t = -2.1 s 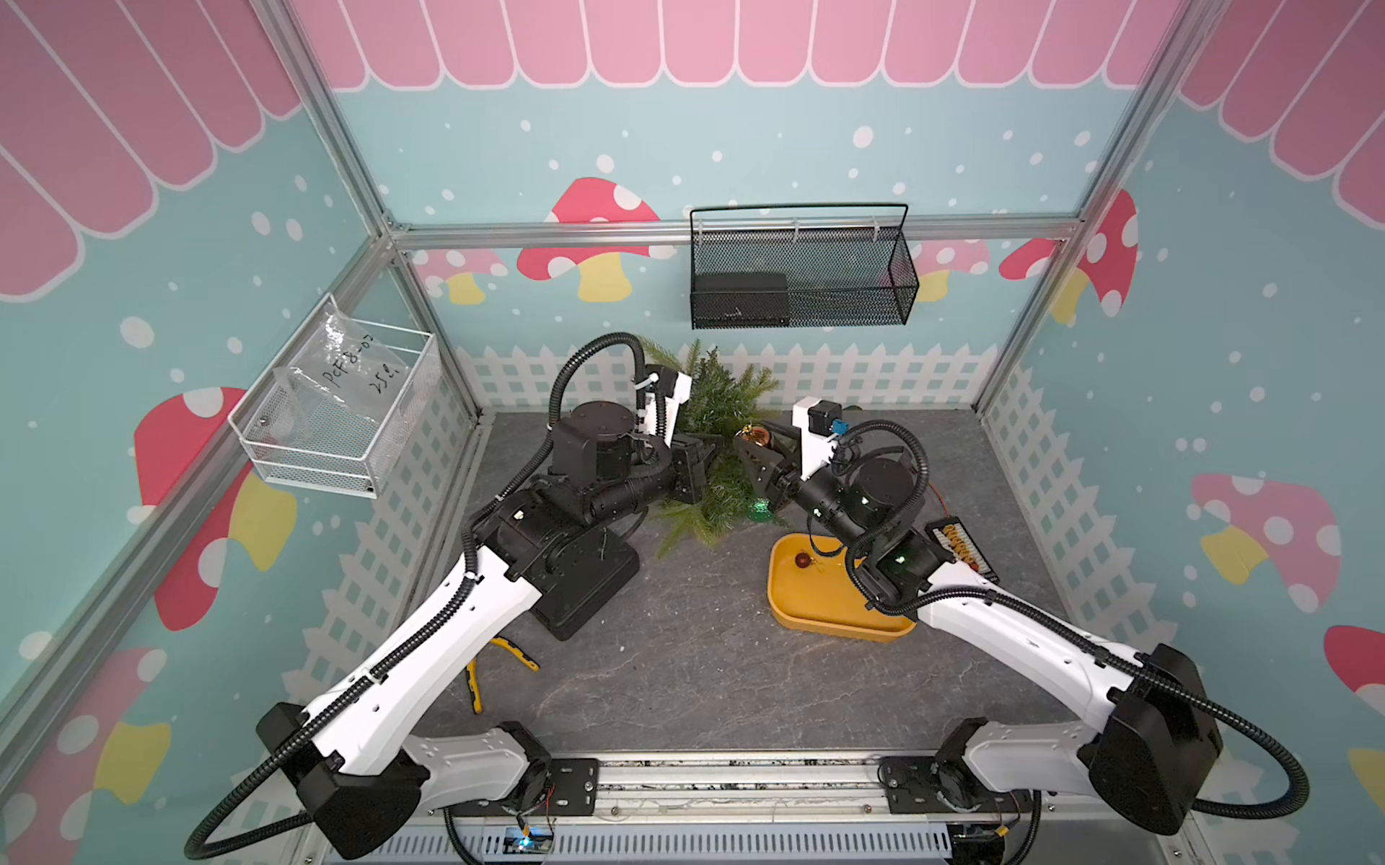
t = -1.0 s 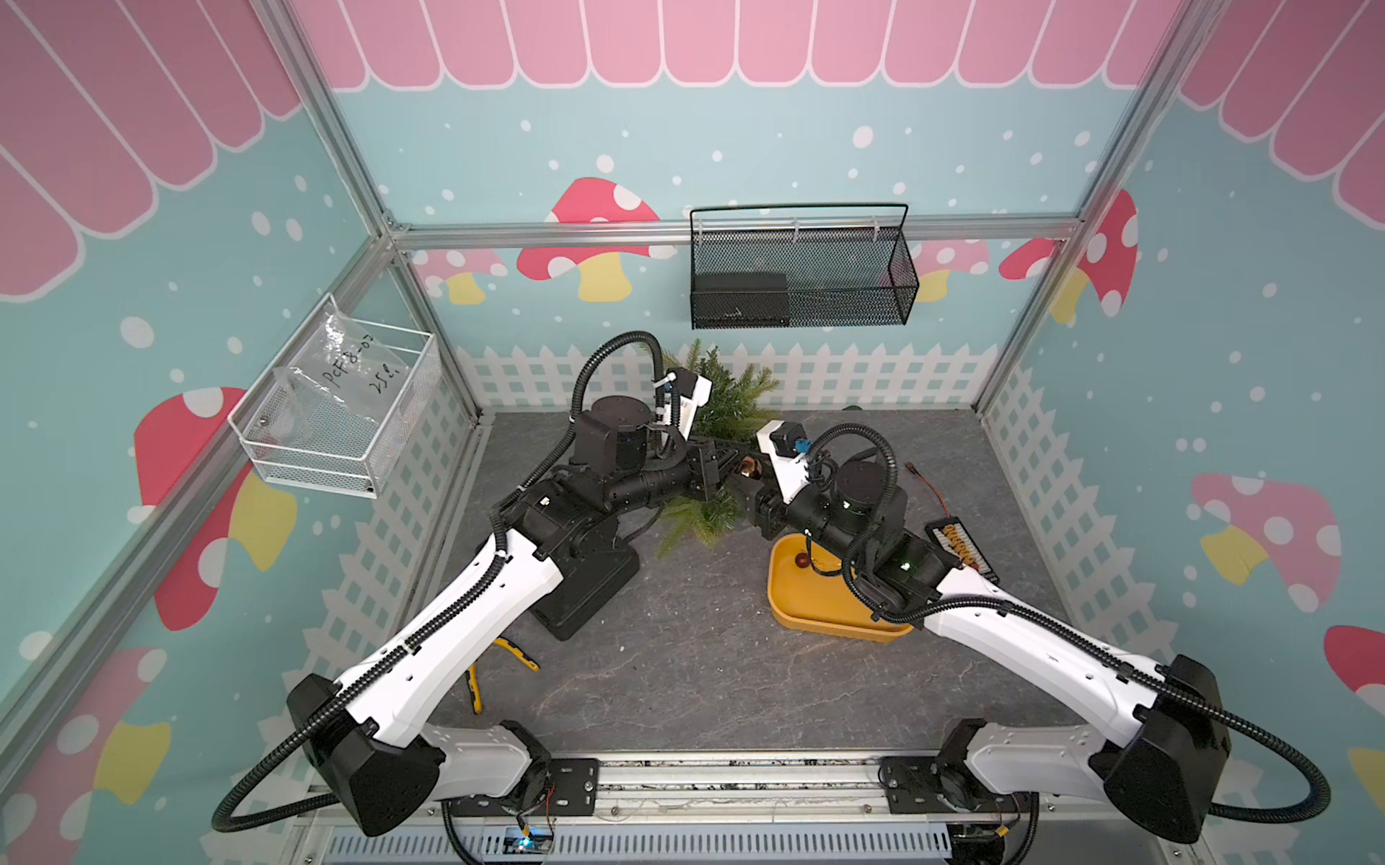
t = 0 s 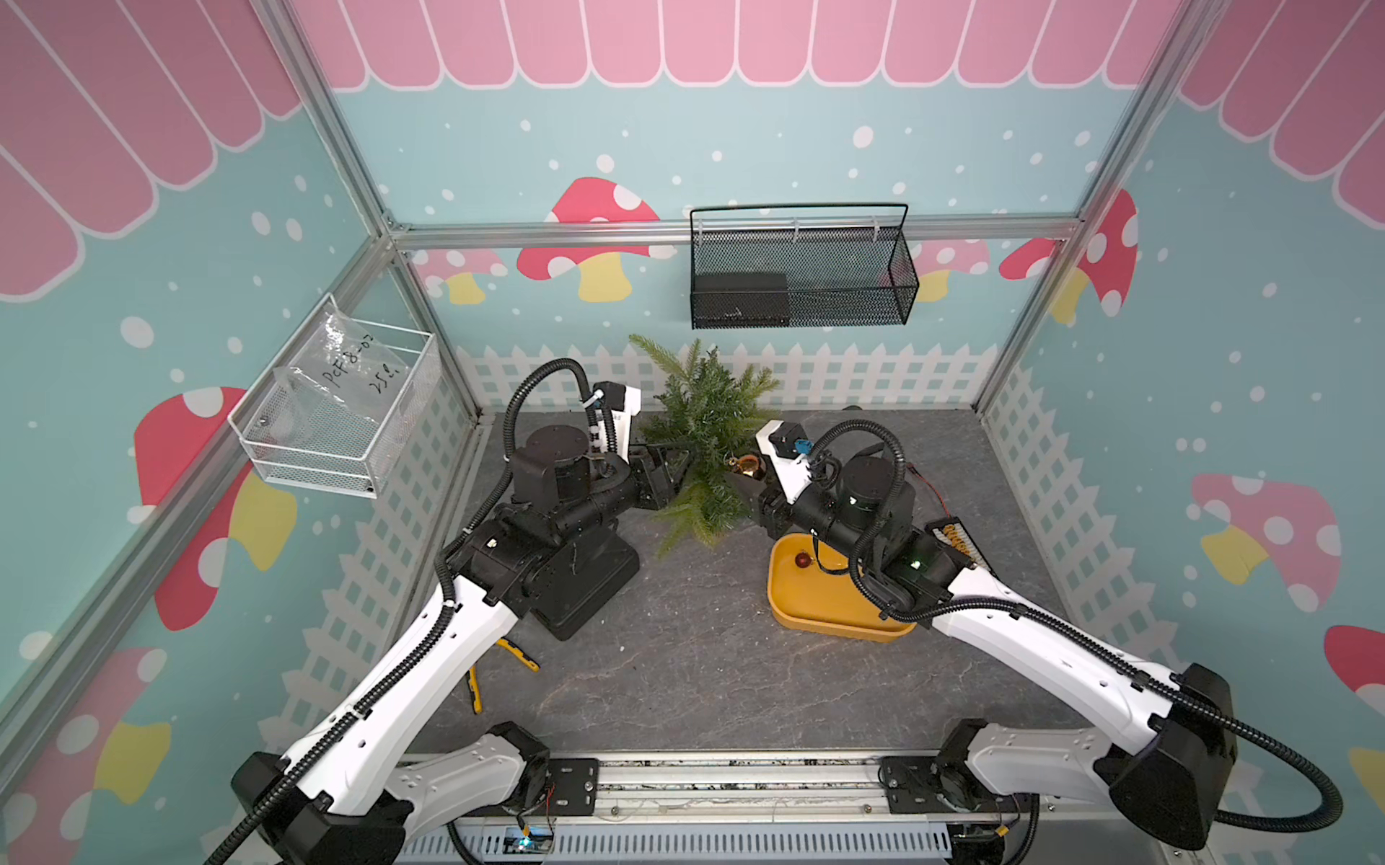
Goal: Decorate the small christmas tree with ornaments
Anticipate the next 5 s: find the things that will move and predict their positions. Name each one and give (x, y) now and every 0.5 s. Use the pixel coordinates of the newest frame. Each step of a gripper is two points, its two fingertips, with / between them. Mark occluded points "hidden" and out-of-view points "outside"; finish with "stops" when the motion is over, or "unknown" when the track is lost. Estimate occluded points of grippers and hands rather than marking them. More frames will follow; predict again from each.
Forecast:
gold ball ornament: (747, 465) (757, 435) (775, 404) (771, 408) (768, 411) (769, 414) (777, 409) (774, 406) (771, 411) (767, 418) (763, 424)
robot's right gripper: (727, 471)/(748, 445) (737, 440)/(759, 413) (754, 410)/(775, 384) (748, 406)/(766, 381) (747, 409)/(764, 386) (747, 420)/(764, 398) (758, 412)/(776, 391) (756, 410)/(774, 389) (752, 413)/(770, 393) (753, 419)/(772, 400) (768, 422)/(805, 390)

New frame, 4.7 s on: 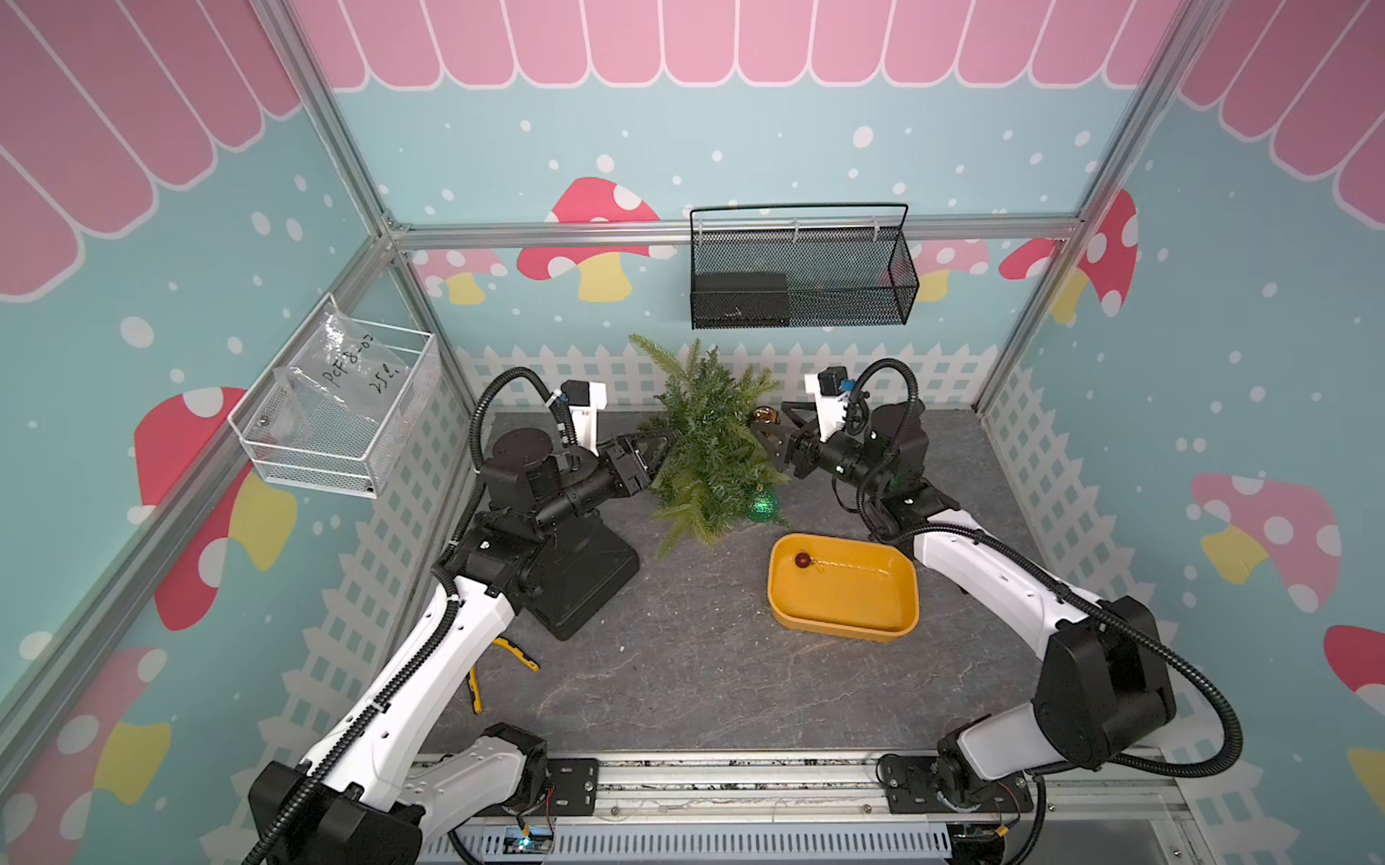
small red ball ornament: (803, 560) (803, 560) (803, 560) (803, 560) hidden hidden hidden (812, 524) (800, 477) (784, 430) (764, 389)
robot's left gripper: (657, 439)/(673, 435) (655, 447)/(671, 444) (691, 505)/(713, 509) (686, 523)/(709, 525) (684, 524)/(707, 526) (679, 523)/(703, 525) (678, 523)/(700, 525) (680, 522)/(702, 524) (688, 507)/(708, 509) (663, 483)/(681, 482) (661, 483)/(679, 481)
robot's right gripper: (752, 425)/(781, 397) (791, 426)/(833, 398) (836, 522)/(868, 512) (814, 556)/(839, 549) (792, 556)/(814, 550) (791, 553)/(811, 548) (794, 555)/(810, 550) (806, 519)/(822, 515) (793, 475)/(806, 468) (787, 421)/(798, 410) (761, 389)/(771, 379)

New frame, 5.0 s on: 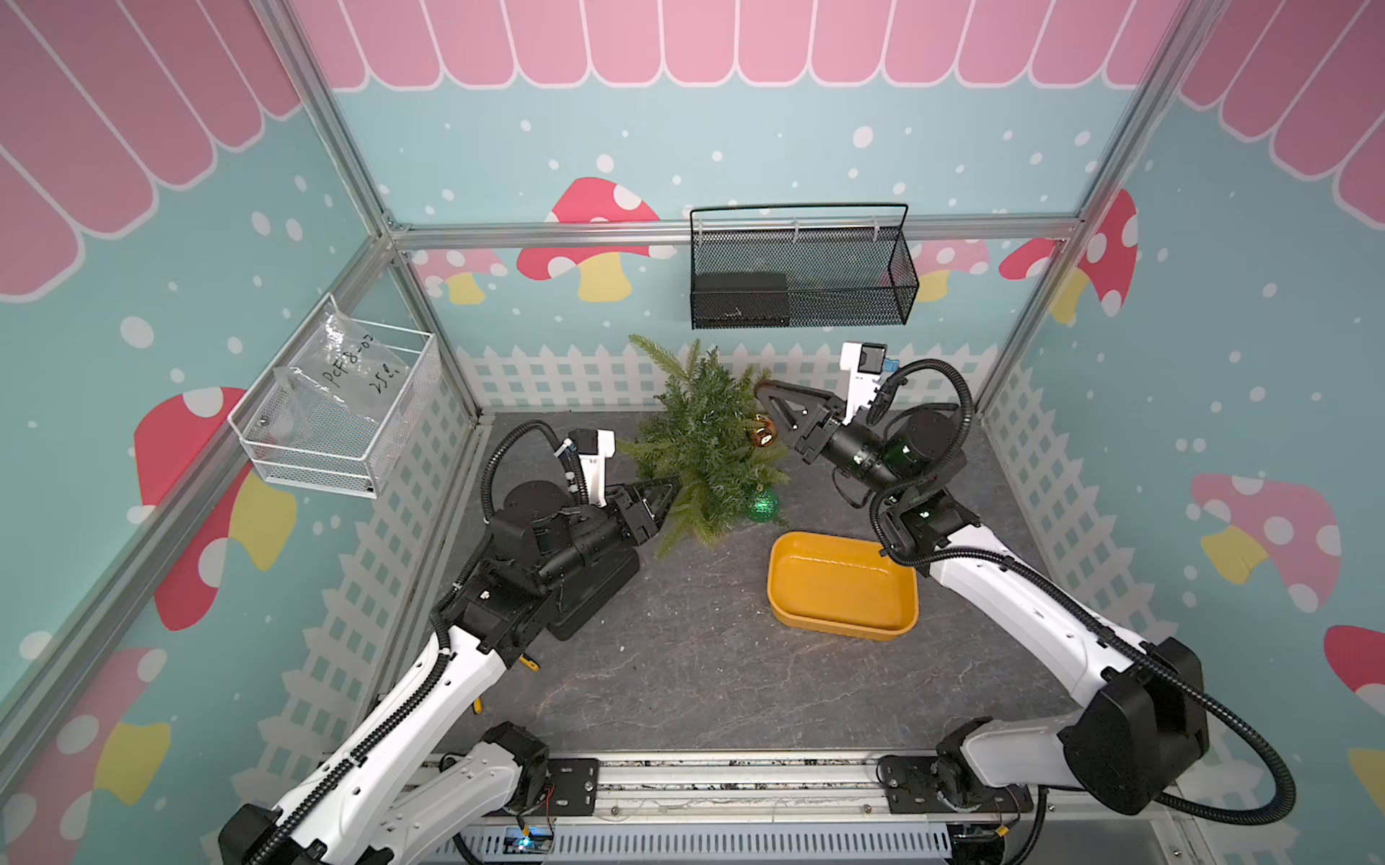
small red ball ornament: (764, 389) (755, 373) (747, 357) (750, 358) (753, 358) (756, 362) (757, 369) (761, 375) (766, 378) (770, 377) (783, 426)
robot's right gripper: (761, 389)/(771, 379) (750, 361)/(759, 354) (745, 356)/(753, 349) (745, 358)/(753, 352) (755, 358)/(762, 351) (752, 361)/(759, 355) (752, 367)/(760, 361) (759, 371)/(767, 366) (766, 376)/(773, 371) stops

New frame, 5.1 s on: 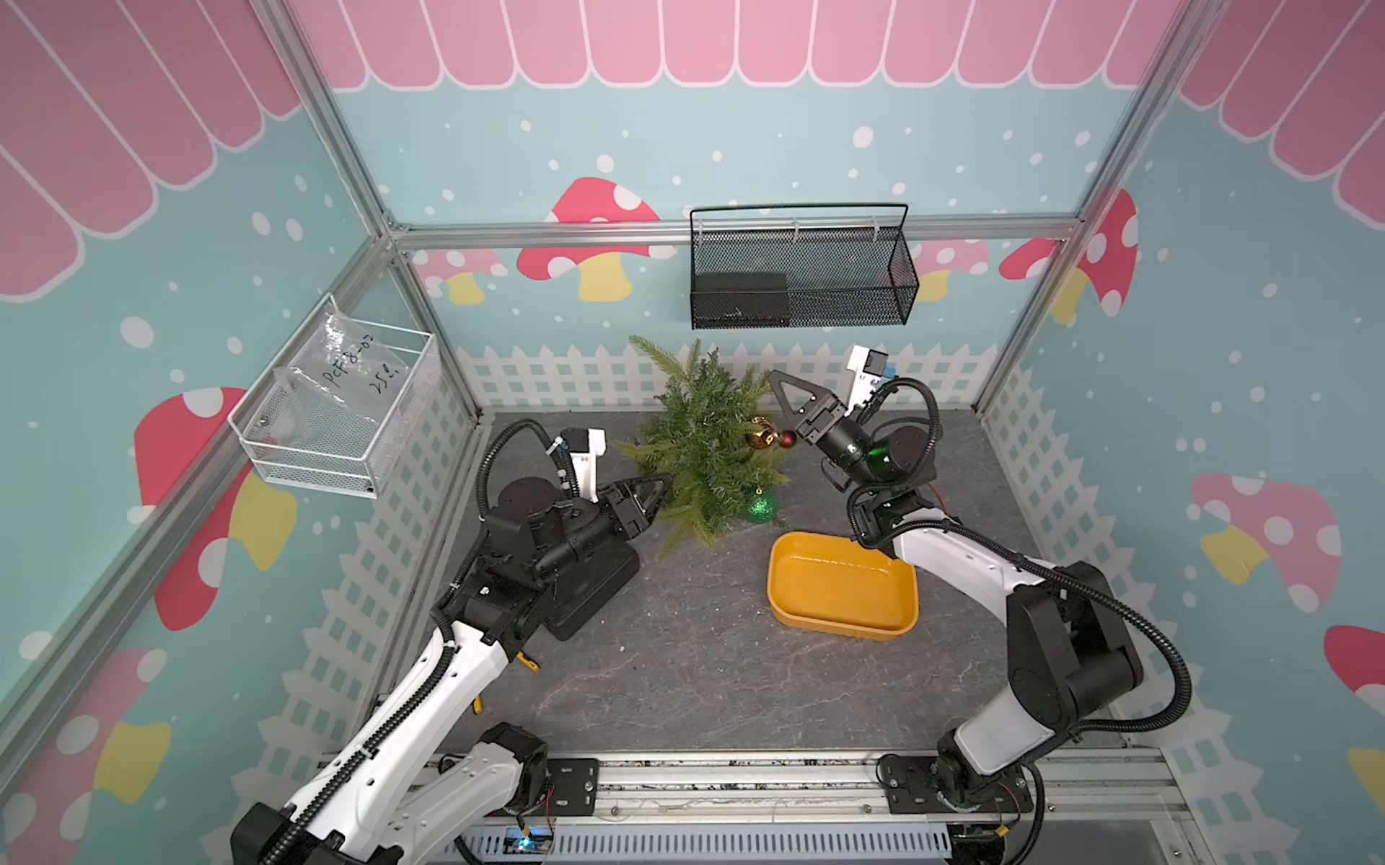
small red ball ornament: (786, 439) (801, 536) (803, 560) (801, 558) hidden hidden hidden (824, 510) (796, 437) (742, 407) (719, 397)
robot's left gripper: (653, 481)/(669, 478) (653, 483)/(669, 479) (656, 491)/(674, 489) (670, 508)/(689, 507) (669, 512)/(688, 510) (666, 511)/(686, 509) (665, 511)/(685, 509) (669, 501)/(689, 500) (674, 479)/(693, 478) (639, 467)/(657, 464) (633, 476)/(652, 471)
robot's right gripper: (771, 375)/(778, 369) (772, 388)/(787, 382) (834, 464)/(862, 459) (819, 553)/(846, 549) (800, 551)/(822, 549) (792, 549)/(811, 547) (798, 550)/(810, 549) (818, 504)/(832, 501) (800, 426)/(814, 418) (726, 404)/(739, 394) (708, 387)/(721, 378)

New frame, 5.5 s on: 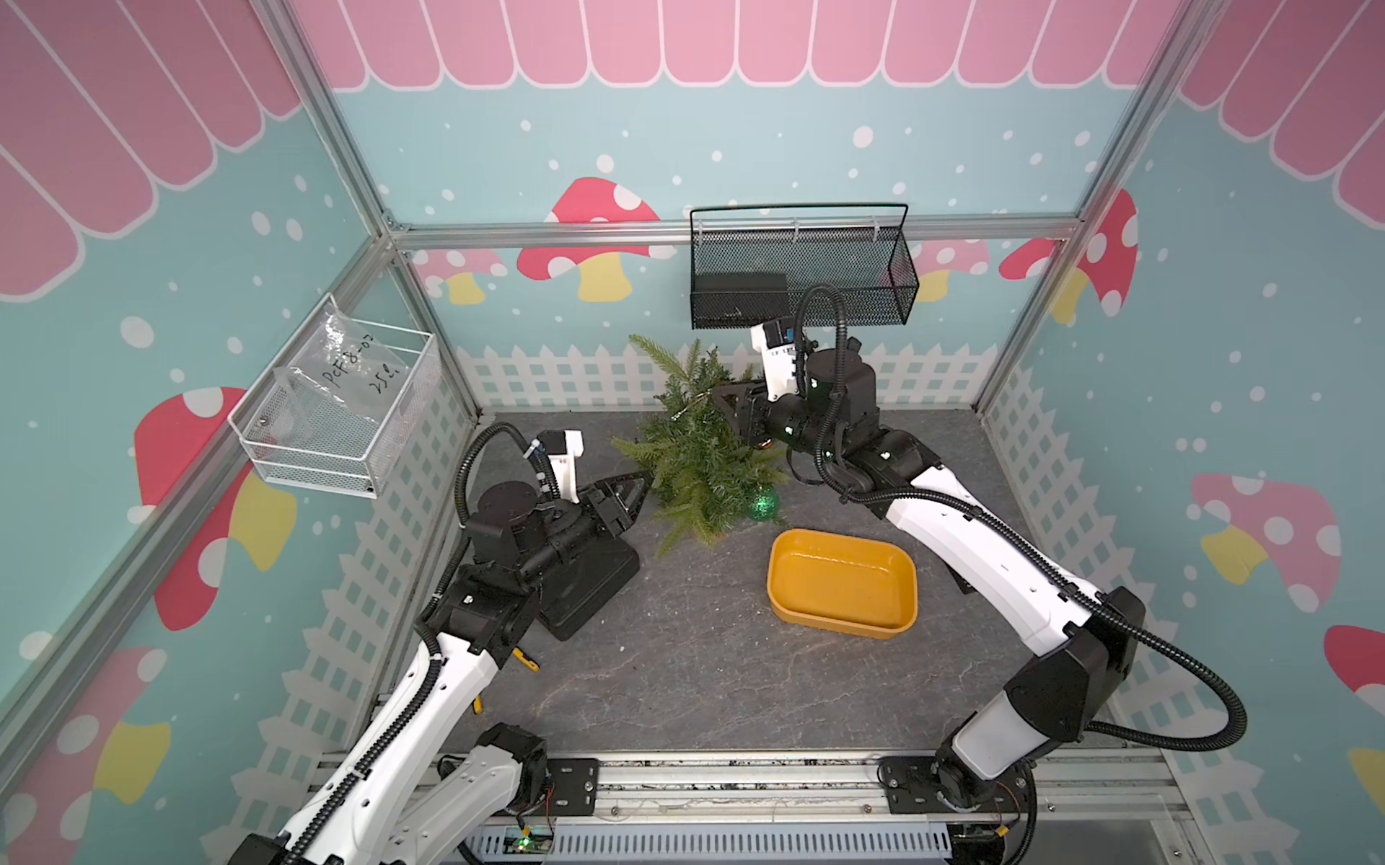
small red ball ornament: (721, 391) (722, 389) (721, 392) (724, 397) (724, 414) (722, 433) stops
robot's left gripper: (632, 480)/(650, 475) (633, 481)/(651, 476) (636, 481)/(653, 476) (636, 482)/(653, 476) (636, 484)/(653, 478) (636, 485)/(653, 479) (638, 492)/(657, 487) (673, 551)/(711, 555) (600, 587)/(650, 578) (516, 534)/(572, 516) (510, 530)/(563, 515)
robot's right gripper: (713, 389)/(727, 380) (713, 385)/(727, 376) (714, 387)/(728, 378) (719, 393)/(734, 384) (720, 397)/(734, 388) (716, 418)/(744, 399) (746, 440)/(781, 414) (779, 550)/(824, 517) (848, 550)/(907, 540) (996, 551)/(1054, 581) (998, 557)/(1055, 586)

